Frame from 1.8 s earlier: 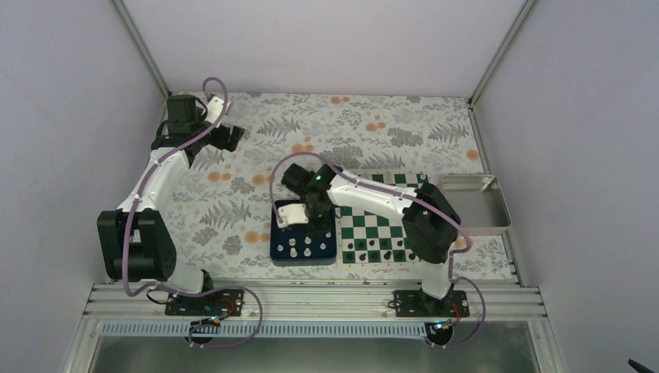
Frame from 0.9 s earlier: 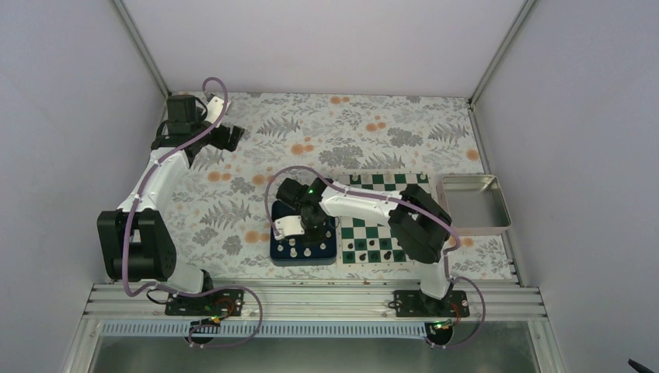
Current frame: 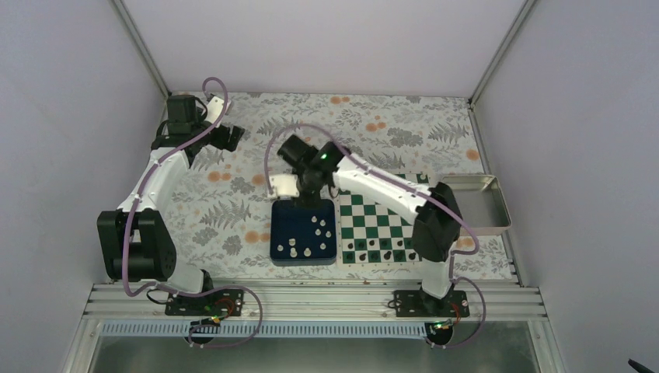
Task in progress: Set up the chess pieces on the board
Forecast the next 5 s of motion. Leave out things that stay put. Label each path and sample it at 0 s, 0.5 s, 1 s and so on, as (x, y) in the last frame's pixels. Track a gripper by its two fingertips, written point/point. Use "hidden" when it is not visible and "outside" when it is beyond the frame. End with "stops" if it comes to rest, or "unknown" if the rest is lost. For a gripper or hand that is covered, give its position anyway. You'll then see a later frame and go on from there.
robot's right gripper: (297, 200)/(297, 198) (342, 156)/(343, 153) (345, 174)/(346, 172) (343, 179)/(344, 177) (343, 179)/(344, 177) (343, 177)/(346, 166) (295, 193)/(294, 179) (297, 238)/(294, 226) (294, 247)/(291, 236) (293, 246)/(290, 236) (292, 241)/(292, 240)

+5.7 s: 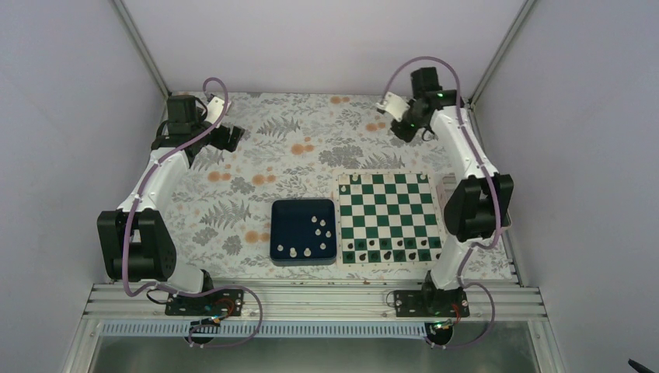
robot's right gripper: (393, 130)/(393, 129) (403, 165)/(404, 164) (412, 173)/(413, 172) (412, 175)/(413, 175) (410, 178)/(416, 172) (384, 121)/(393, 106) (314, 207)/(312, 190) (310, 248)/(306, 232) (309, 254)/(306, 242) (307, 251)/(306, 247) (305, 226)/(305, 224)

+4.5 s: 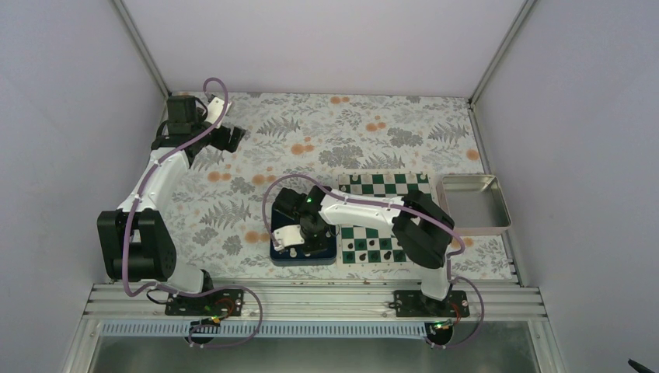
white chess piece: (307, 252) (307, 242) hidden hidden hidden hidden (401, 177) (401, 177) hidden (401, 177) (401, 177)
robot's right gripper: (307, 251)/(306, 247) (305, 227)/(305, 226) (350, 150)/(351, 148) (392, 160)/(393, 159) (405, 170)/(406, 169) (403, 175)/(404, 173) (401, 176)/(408, 166) (354, 159)/(358, 142) (304, 224)/(300, 207) (296, 253)/(291, 239) (296, 260)/(291, 248)

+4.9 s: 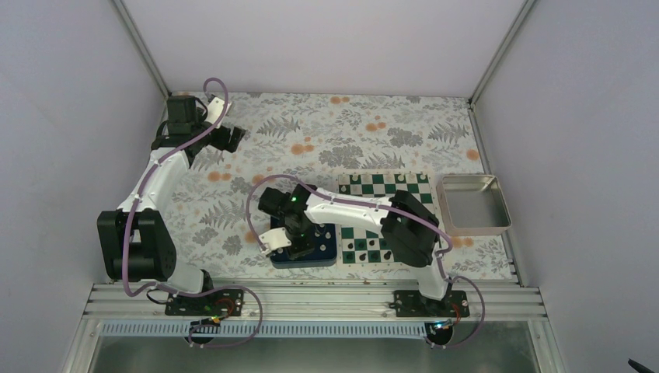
white chess piece: hidden (293, 254) hidden hidden hidden hidden (378, 177) (378, 177) (378, 177) hidden (378, 177)
robot's right gripper: (295, 260)/(290, 247) (293, 255)/(291, 252) (296, 204)/(296, 201) (369, 139)/(370, 137) (384, 172)/(385, 170) (380, 176)/(381, 175) (378, 176)/(379, 174) (377, 176)/(381, 168) (355, 144)/(360, 128) (299, 197)/(297, 179) (291, 233)/(286, 218)

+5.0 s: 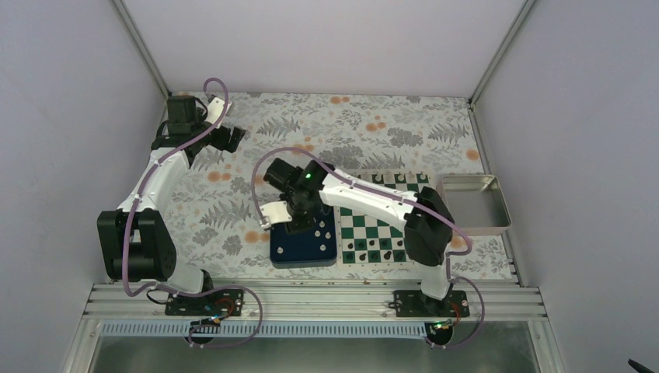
robot's right gripper: (291, 234)/(286, 220) (286, 249)/(283, 240) (283, 254)/(280, 244) (282, 254)/(279, 246) (281, 252)/(279, 249) (292, 207)/(291, 204) (345, 159)/(346, 155) (333, 195)/(334, 184) (313, 223)/(312, 214) stops

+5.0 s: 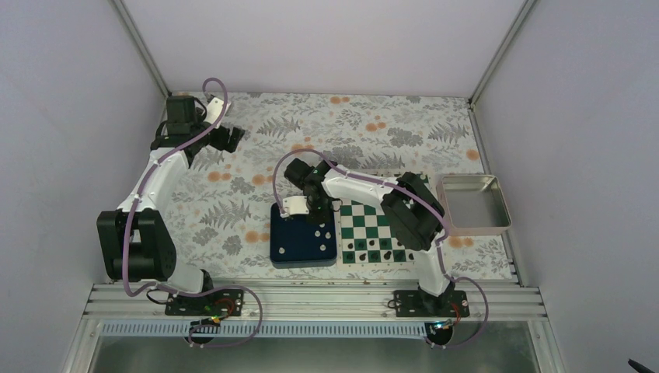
robot's right gripper: (313, 223)/(312, 217) (309, 210)/(308, 209) (359, 148)/(360, 147) (369, 178)/(369, 177) (367, 185)/(367, 184) (367, 189)/(368, 187) (364, 174)/(366, 168) (299, 205)/(298, 193) (287, 246)/(283, 233) (286, 257)/(282, 244) (282, 258)/(279, 247)

